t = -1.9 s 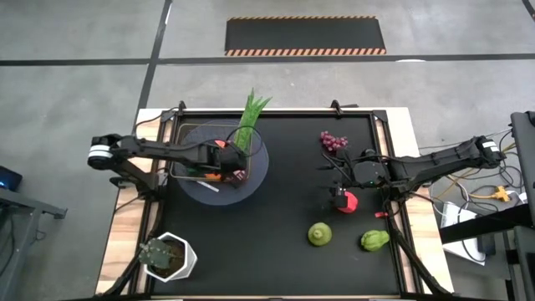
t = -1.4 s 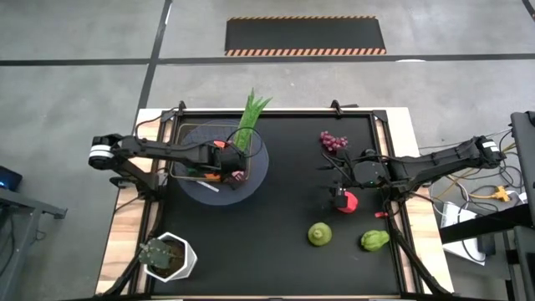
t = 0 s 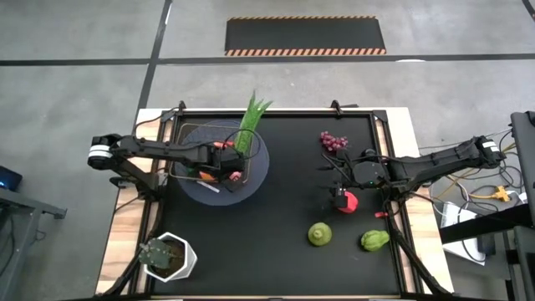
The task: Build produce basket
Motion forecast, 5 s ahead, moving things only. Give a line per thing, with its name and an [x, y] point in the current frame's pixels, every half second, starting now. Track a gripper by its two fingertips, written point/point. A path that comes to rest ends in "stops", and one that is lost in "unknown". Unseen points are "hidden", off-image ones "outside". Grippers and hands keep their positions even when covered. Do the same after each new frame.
left gripper: [229, 180]/[234, 163] [231, 180]/[235, 163] [232, 180]/[236, 164] [234, 180]/[238, 164] [234, 179]/[238, 163] [234, 180]/[238, 161] [247, 184]/[250, 159] [255, 182]/[251, 157] [261, 177]/[249, 155] [264, 174]/[247, 154] [264, 174]/[247, 154]
right gripper: [318, 187]/[317, 168] [318, 187]/[317, 168] [318, 187]/[317, 168] [318, 187]/[317, 168] [319, 187]/[317, 168] [321, 187]/[320, 167] [320, 185]/[317, 165] [330, 195]/[322, 175] [343, 207]/[330, 187] [351, 216]/[336, 195] [348, 216]/[337, 195]

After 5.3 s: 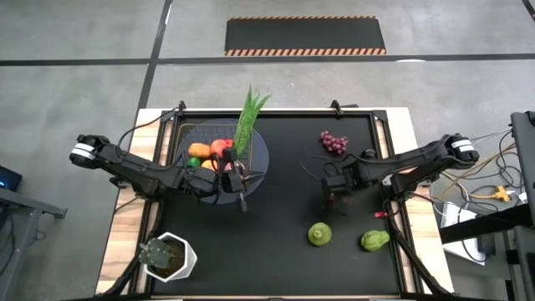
red bell pepper: [342, 197] [289, 176] [286, 180] [286, 182] [286, 182] [286, 181] [285, 179] [270, 165] [240, 143] [211, 139] [197, 143]
left gripper: [264, 174]/[247, 154] [266, 171]/[248, 156] [265, 166]/[254, 160] [277, 181]/[272, 166] [286, 192]/[284, 171] [286, 191]/[285, 170] [285, 189]/[284, 169] [272, 174]/[264, 158] [244, 152]/[228, 142] [219, 143]/[200, 141] [207, 142]/[188, 144]
right gripper: [345, 212]/[336, 192] [292, 186]/[293, 167] [289, 190]/[291, 172] [289, 191]/[291, 174] [289, 192]/[291, 174] [290, 191]/[293, 173] [291, 190]/[295, 171] [294, 183]/[299, 161] [298, 176]/[304, 152] stops

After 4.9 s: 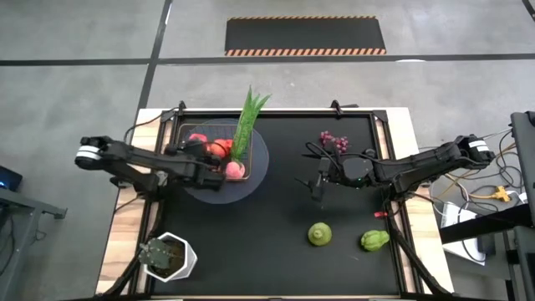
red bell pepper: [197, 143] [196, 142] [197, 146] [198, 151] [198, 155] stops
green pear: [319, 234] [319, 234] [319, 234] [319, 234] [319, 234] [319, 234] [319, 234] [320, 235] [319, 235] [298, 212] [270, 189]
left gripper: [207, 143]/[188, 144] [206, 141]/[187, 144] [208, 142]/[186, 144] [216, 146]/[192, 146] [238, 162]/[216, 155] [256, 175]/[237, 163] [265, 185]/[249, 170] [266, 206]/[263, 180] [262, 214]/[259, 183] [248, 207]/[247, 176] [236, 195]/[233, 166]
right gripper: [294, 178]/[302, 155] [294, 178]/[302, 155] [294, 178]/[301, 155] [295, 177]/[302, 154] [296, 172]/[305, 151] [302, 177]/[307, 155] [317, 214]/[309, 185] [322, 243]/[317, 220] [317, 242]/[317, 226] [297, 219]/[297, 204] [268, 195]/[269, 181]

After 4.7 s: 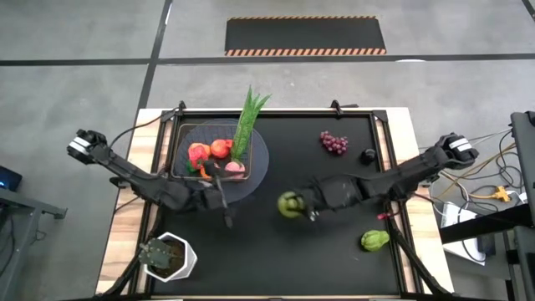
green pear: [291, 205] [259, 181] [228, 157] [219, 160] stops
left gripper: [243, 205]/[243, 174] [233, 190]/[228, 161] [222, 174]/[213, 149] stops
right gripper: [290, 212]/[290, 197] [257, 187]/[259, 173] [223, 162]/[227, 149] [214, 165]/[219, 151] [213, 170]/[217, 151] [218, 169]/[221, 148] [248, 159]/[249, 137] [296, 147]/[292, 125] [334, 151]/[330, 130] [340, 152]/[333, 133] [339, 153]/[331, 136]

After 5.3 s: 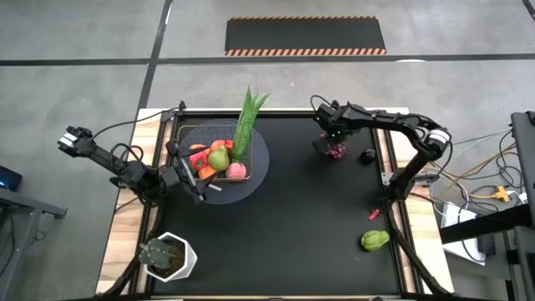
purple grape bunch: [333, 147] [332, 146] [331, 147] [333, 148] [313, 134] [279, 141] [246, 151] [235, 157] [235, 167] stops
right gripper: [336, 154]/[328, 137] [335, 154]/[327, 137] [334, 155]/[326, 140] [334, 154]/[329, 143] [314, 141]/[311, 130] [279, 147]/[278, 137] [245, 157]/[246, 148] [234, 161]/[235, 150] [239, 163]/[240, 147] [263, 156]/[266, 142] [306, 159]/[303, 143]

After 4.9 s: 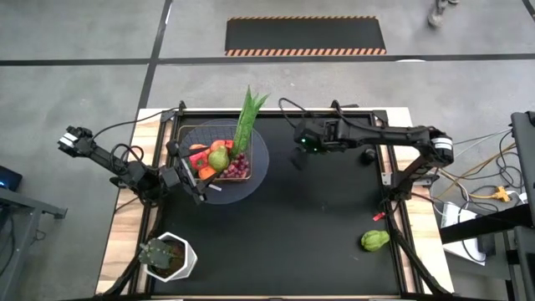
dark avocado: [368, 156] [368, 156] [368, 156] [367, 157] [367, 158] [365, 158] [343, 160] [307, 174] [297, 190] [290, 188] [283, 186]
left gripper: [220, 171]/[210, 146] [220, 171]/[210, 146] [220, 171]/[210, 146] [220, 171]/[210, 146] [220, 171]/[210, 146] [220, 171]/[210, 146] [221, 175]/[211, 149] [230, 191]/[225, 162] [248, 205]/[246, 176] [268, 202]/[260, 176] [287, 198]/[274, 176]
right gripper: [298, 159]/[295, 143] [340, 162]/[335, 145] [367, 164]/[361, 147] [368, 165]/[363, 149] [367, 165]/[364, 150] [366, 165]/[363, 151] [344, 167]/[342, 152] [308, 182]/[306, 167] [301, 197]/[296, 183] [294, 195]/[289, 181] [288, 192]/[282, 179]

